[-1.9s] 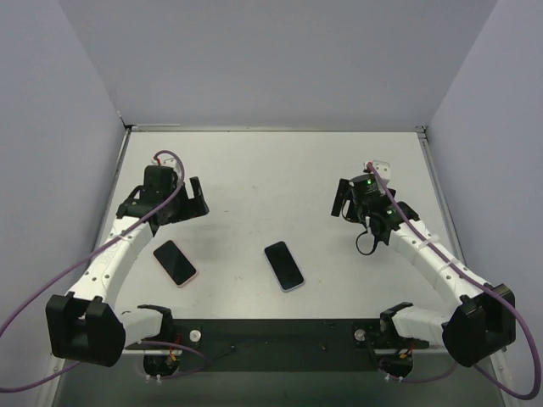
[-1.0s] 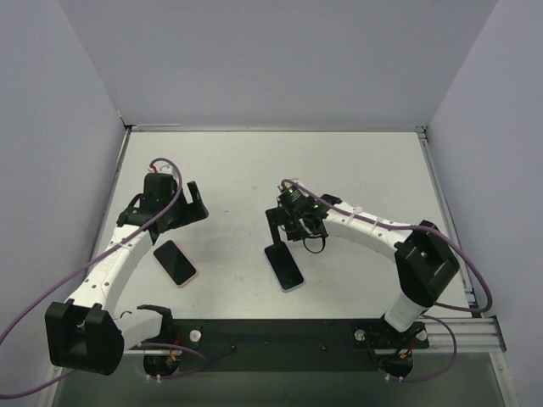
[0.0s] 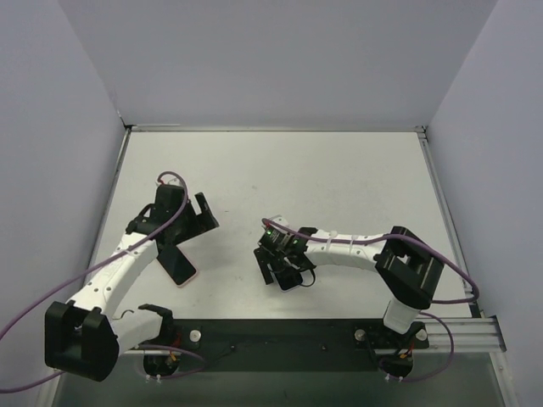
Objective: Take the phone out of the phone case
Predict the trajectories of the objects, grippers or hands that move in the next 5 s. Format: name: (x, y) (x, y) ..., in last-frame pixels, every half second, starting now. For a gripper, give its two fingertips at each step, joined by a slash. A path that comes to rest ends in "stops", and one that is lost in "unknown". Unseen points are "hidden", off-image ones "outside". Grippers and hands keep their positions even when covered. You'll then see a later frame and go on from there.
teal phone: (284, 266) (283, 266) (281, 260) (272, 253) (267, 247) (267, 246) (264, 235) (260, 212) (257, 201) (249, 191) (242, 171)
lavender phone case: (284, 266) (283, 266) (281, 260) (272, 253) (267, 247) (267, 246) (264, 235) (260, 212) (257, 202) (249, 191) (242, 171)
robot's left gripper: (192, 234)/(217, 223) (198, 239)/(223, 228) (209, 240)/(233, 229) (236, 243)/(253, 231) (253, 245)/(263, 234) (261, 243)/(262, 242) (262, 238)/(264, 236) (255, 202)/(256, 200) (250, 195)/(250, 193) (244, 187)/(243, 185) (236, 162)/(235, 160)
robot's right gripper: (269, 279)/(295, 268) (273, 276)/(293, 269) (273, 268)/(293, 262) (262, 263)/(282, 257) (255, 255)/(274, 252) (254, 258)/(273, 254) (274, 223)/(299, 222) (280, 216)/(286, 221) (276, 209)/(277, 210) (271, 196)/(271, 197) (265, 165)/(265, 166)

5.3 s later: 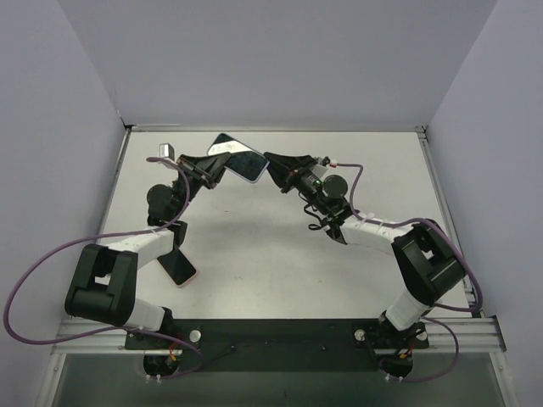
teal phone: (238, 158) (231, 140) (229, 130) (241, 142) (242, 145) (244, 147) (250, 151) (269, 169) (302, 203) (303, 216) (303, 228)
lavender phone case: (238, 158) (231, 140) (229, 130) (241, 143) (242, 146) (244, 147) (250, 152) (270, 170) (304, 203) (304, 216) (304, 228)
robot's left gripper: (232, 155)/(231, 153) (223, 139)/(222, 137) (219, 125)/(217, 123) (234, 138)/(233, 137) (236, 140)/(234, 138) (240, 143)/(238, 141) (243, 140)/(242, 138) (264, 168)/(262, 161) (275, 203)/(276, 192) (274, 228)/(282, 215) (283, 241)/(297, 231)
robot's right gripper: (263, 155)/(263, 156) (258, 133)/(257, 135) (257, 119)/(255, 120) (271, 145)/(270, 146) (270, 149)/(269, 150) (260, 159)/(260, 160) (255, 160)/(254, 161) (275, 179)/(276, 180) (312, 213)/(313, 213) (311, 241)/(312, 240) (306, 241)/(307, 241)

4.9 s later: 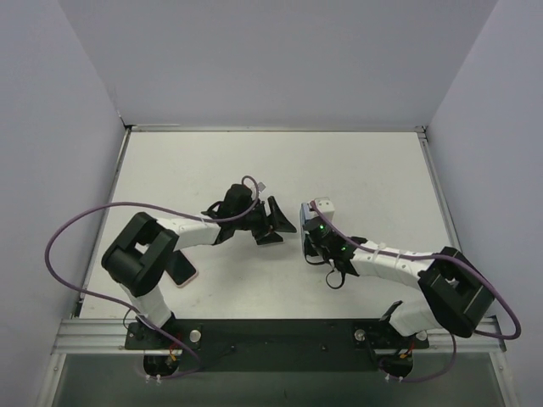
teal phone: (303, 228) (301, 227) (298, 226) (298, 226) (297, 226) (297, 226) (296, 226) (296, 226) (296, 226) (283, 232) (288, 232)
lavender phone case: (305, 228) (303, 227) (300, 226) (300, 226) (300, 226) (299, 226) (299, 226) (299, 226) (299, 226) (307, 224) (345, 217)
robot's left gripper: (282, 239)/(296, 229) (285, 240)/(298, 232) (288, 229)/(302, 223) (292, 226)/(305, 222) (291, 227)/(302, 223) (292, 227)/(300, 224) (291, 227)/(300, 225) (290, 227)/(298, 225) (290, 226)/(296, 225) (279, 232)/(284, 231) (276, 233)/(279, 232)
robot's right gripper: (307, 241)/(308, 241) (303, 239)/(304, 239) (300, 238)/(301, 238) (300, 238)/(300, 238) (299, 239)/(300, 239) (298, 240)/(299, 239) (299, 240)/(300, 240) (299, 240)/(300, 240) (298, 240)/(299, 240) (309, 239)/(310, 240) (348, 215)/(348, 216)

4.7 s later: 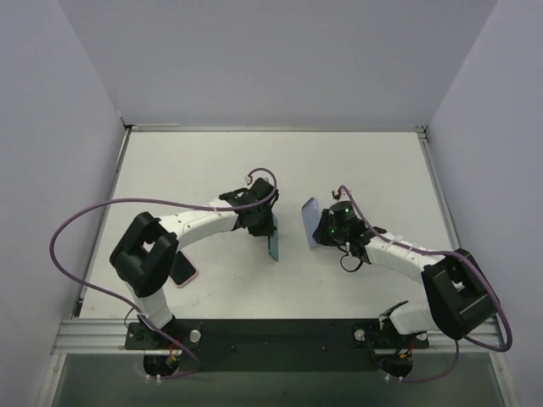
teal phone: (273, 237) (300, 229) (327, 216) (336, 210) stops
lavender phone case: (312, 223) (370, 212) (385, 210) stops
black-screened phone: (176, 263) (176, 263) (176, 263) (176, 263) (176, 263) (176, 263) (176, 263) (174, 263) (171, 264) (190, 251) (228, 238)
pink phone case: (176, 263) (176, 263) (176, 263) (176, 263) (176, 263) (176, 263) (176, 263) (174, 263) (171, 264) (190, 251) (228, 238)
robot's left gripper: (270, 234)/(274, 233) (292, 229)/(295, 228) (325, 211)/(328, 210) (321, 208)/(341, 201) (242, 193)/(269, 186) (158, 257)/(183, 239) (164, 270)/(187, 252) (163, 275)/(187, 258) (165, 274)/(183, 261) (184, 262)/(188, 259) (238, 235)/(242, 234)
robot's right gripper: (315, 234)/(316, 234) (368, 207)/(370, 209) (384, 203)/(400, 226) (374, 222)/(395, 242) (338, 225)/(364, 236) (326, 228)/(353, 237) (324, 226)/(350, 236) (321, 226)/(347, 236) (320, 226)/(346, 236) (310, 231)/(337, 239) (259, 249)/(284, 243)

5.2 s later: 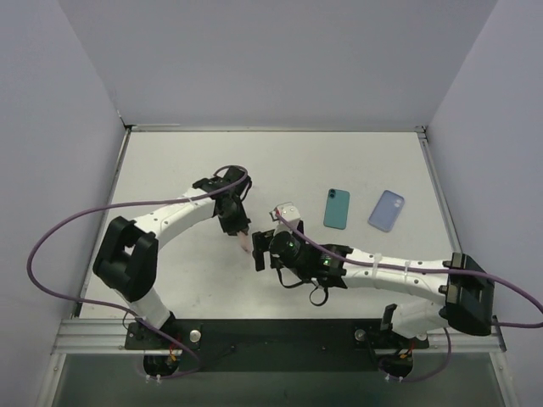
black-screened phone: (241, 235) (243, 231) hidden (264, 226) (301, 211) (287, 199) (281, 198) (270, 209) (267, 204) stops
pink phone case: (241, 235) (243, 231) hidden (265, 226) (302, 212) (287, 200) (281, 198) (270, 209) (267, 204) stops
robot's left gripper: (242, 235)/(245, 233) (239, 231)/(243, 230) (241, 232)/(245, 230) (241, 225)/(267, 215) (238, 221)/(254, 206) (257, 213)/(262, 199) (264, 213)/(266, 199) (268, 209)/(268, 195) (267, 202)/(267, 199) stops
robot's right gripper: (254, 251)/(279, 244) (241, 246)/(265, 238) (244, 236)/(244, 236) (267, 230)/(268, 230) (312, 217)/(313, 217) (296, 210)/(296, 211) (292, 206)/(292, 207) (279, 219)/(280, 219) (278, 216)/(278, 216) (291, 212)/(291, 214) (288, 210)/(288, 210)

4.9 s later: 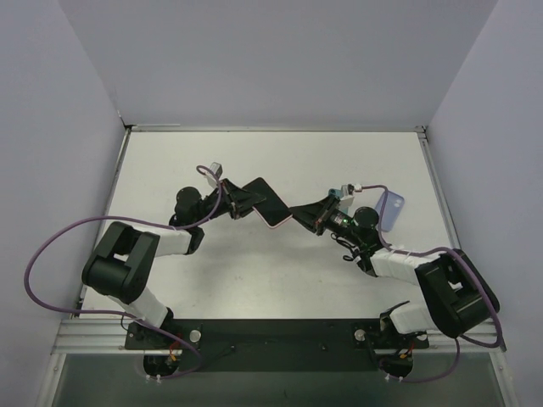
black-screened phone: (266, 203) (262, 190) (255, 164) (251, 144) (248, 139) (249, 142) (248, 145) (257, 157) (283, 190) (307, 213) hidden
pink phone case: (266, 203) (262, 190) (255, 165) (251, 144) (248, 139) (249, 142) (248, 145) (257, 159) (284, 190) (309, 213) hidden
robot's left gripper: (266, 199)/(266, 197) (262, 189)/(261, 187) (254, 160)/(253, 158) (249, 139)/(248, 138) (246, 134)/(244, 133) (249, 137)/(247, 135) (250, 138)/(249, 136) (259, 152)/(258, 149) (285, 197)/(288, 189) (283, 239)/(292, 231) (271, 242)/(288, 235)
robot's right gripper: (289, 210)/(289, 210) (284, 199)/(284, 199) (281, 166)/(280, 167) (278, 143)/(277, 144) (275, 141)/(274, 142) (273, 150)/(273, 150) (260, 161)/(261, 162) (262, 176)/(262, 177) (290, 207)/(291, 207) (315, 229)/(317, 229) (305, 251)/(306, 250)

